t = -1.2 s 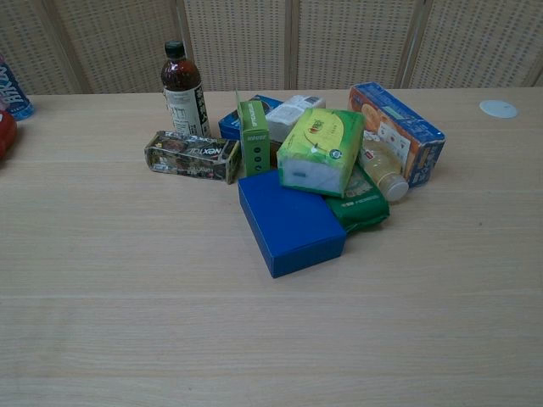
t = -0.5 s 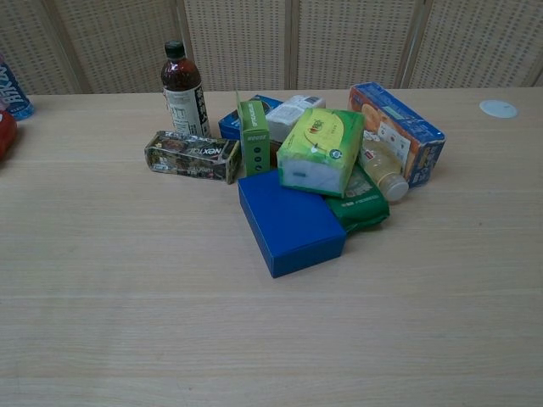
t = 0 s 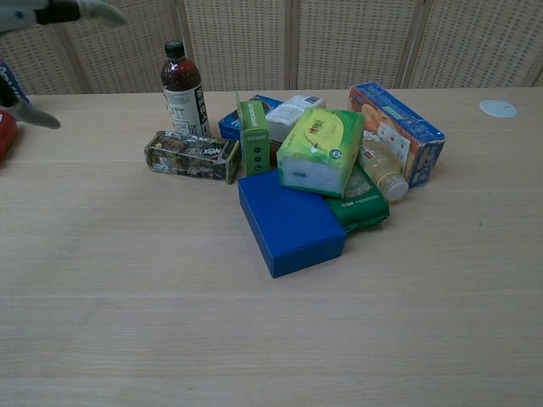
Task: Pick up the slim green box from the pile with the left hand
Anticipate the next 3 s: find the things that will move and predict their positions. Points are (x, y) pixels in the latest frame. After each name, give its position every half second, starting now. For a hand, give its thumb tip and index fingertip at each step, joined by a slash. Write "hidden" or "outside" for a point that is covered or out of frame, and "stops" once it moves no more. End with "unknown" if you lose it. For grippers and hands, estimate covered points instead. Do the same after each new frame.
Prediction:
slim green box: (255, 140) (255, 140) (255, 140) (255, 140) (253, 143) (253, 131) (266, 50)
left robot hand: (58, 125)/(126, 21) (173, 131)/(245, 58) (199, 140)/(271, 80) (214, 157)/(283, 103) (221, 157)/(269, 116) (223, 134)/(248, 105) outside

